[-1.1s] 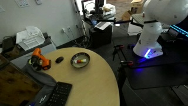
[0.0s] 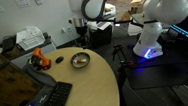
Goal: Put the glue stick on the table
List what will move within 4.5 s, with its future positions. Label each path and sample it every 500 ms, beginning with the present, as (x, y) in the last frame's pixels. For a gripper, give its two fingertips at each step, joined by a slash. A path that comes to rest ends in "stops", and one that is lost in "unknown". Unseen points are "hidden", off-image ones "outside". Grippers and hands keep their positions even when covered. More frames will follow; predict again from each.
glue stick: (80, 61) (80, 61) (80, 61) (80, 61) (80, 60) (81, 56) (90, 61) (99, 65) (101, 68) (99, 71)
gripper: (84, 42)/(84, 48) (79, 51)/(78, 57) (79, 56)/(78, 61) (79, 59)/(79, 62) (78, 60)/(78, 62) (79, 56)/(78, 58) (87, 61)/(87, 64) (96, 65)/(97, 68) (99, 68)/(101, 71) (94, 66)/(97, 71)

